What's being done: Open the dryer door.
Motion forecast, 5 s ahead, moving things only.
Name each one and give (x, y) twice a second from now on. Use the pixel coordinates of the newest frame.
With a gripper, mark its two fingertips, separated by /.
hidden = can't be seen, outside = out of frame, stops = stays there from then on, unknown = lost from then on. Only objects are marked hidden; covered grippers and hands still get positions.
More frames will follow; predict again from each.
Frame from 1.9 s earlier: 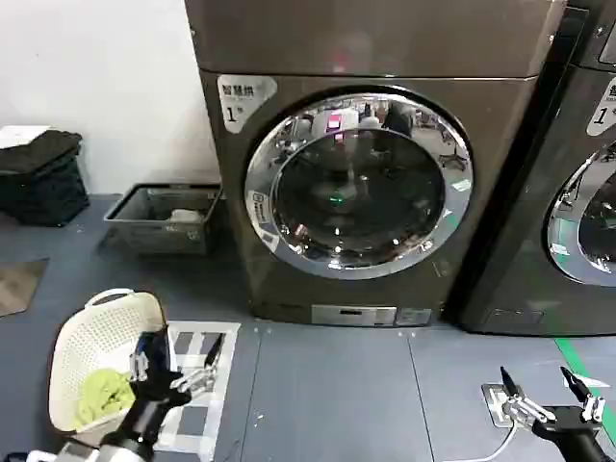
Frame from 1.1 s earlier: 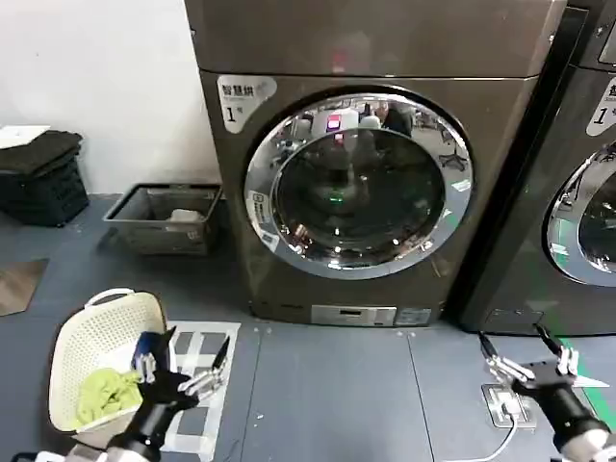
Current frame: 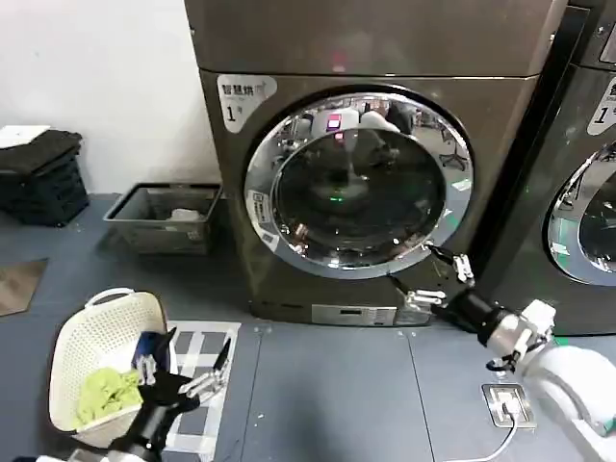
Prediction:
robot's right gripper: (392, 260)/(423, 239) (362, 242)/(390, 219) (332, 233)/(359, 209) (310, 232)/(335, 207) (298, 229)/(323, 205) (290, 226)/(315, 204) (282, 224)/(307, 201) (269, 224)/(294, 201) (256, 222)/(281, 200) (249, 220)/(274, 198) (246, 220)/(271, 199)

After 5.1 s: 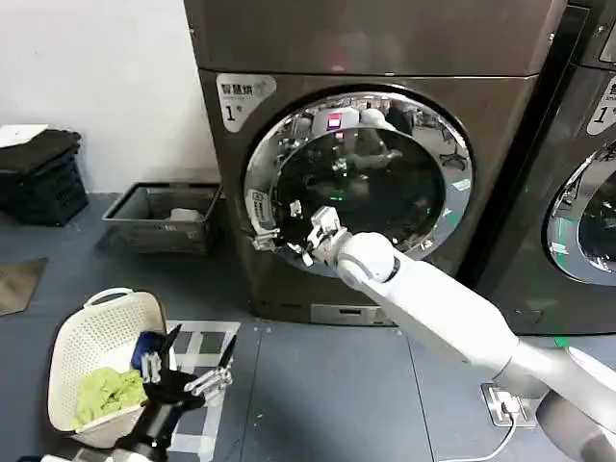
round chrome and glass dryer door: (358, 186) (351, 185) (344, 186) (337, 190) (330, 199) (335, 209) (343, 217) (352, 221) (361, 224) (366, 227) (367, 229)
robot's left gripper: (188, 326)/(233, 333) (188, 326)/(233, 333) (187, 326)/(232, 333) (187, 326)/(232, 333) (188, 320)/(232, 328) (175, 303)/(217, 310) (155, 280)/(197, 287) (173, 262)/(210, 272) (202, 250)/(236, 264) (212, 240)/(244, 255) (232, 236)/(261, 253)
robot's right gripper: (246, 220)/(270, 199) (239, 224)/(262, 202) (235, 232)/(256, 208) (228, 251)/(246, 223) (228, 278)/(243, 244) (241, 302)/(252, 262) (258, 326)/(265, 281) (268, 376)/(268, 321) (296, 385)/(293, 328) (350, 376)/(352, 322) (387, 356)/(392, 304)

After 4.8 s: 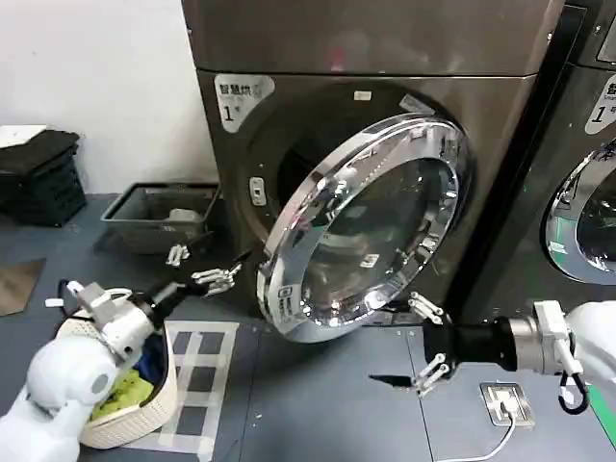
round chrome and glass dryer door: (366, 227) (370, 231) (406, 251) (443, 271) (480, 292) (510, 294) (539, 296) (564, 295) (571, 282) (575, 269) (577, 261)
robot's left gripper: (221, 235)/(252, 250) (257, 248)/(284, 269) (296, 251)/(322, 277) (342, 259)/(368, 288) (392, 275)/(420, 311) (438, 280)/(467, 320) (497, 289)/(530, 334) (534, 282)/(571, 328) (559, 276)/(593, 321) (533, 256)/(562, 296) (517, 255)/(546, 292)
robot's right gripper: (375, 363)/(378, 309) (429, 342)/(442, 295) (597, 369)/outside outside stops

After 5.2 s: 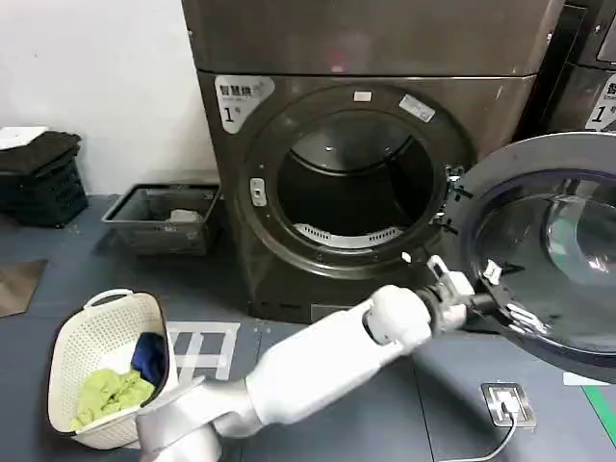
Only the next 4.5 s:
robot's left gripper: (540, 276)/(573, 315) (486, 302)/(523, 346) (350, 297)/(383, 329) (242, 286)/(275, 299) (173, 317)/(208, 313) (107, 330)/(144, 316) (72, 368)/(107, 345) (66, 393)/(102, 368) (67, 396)/(103, 371) (68, 401)/(104, 376)

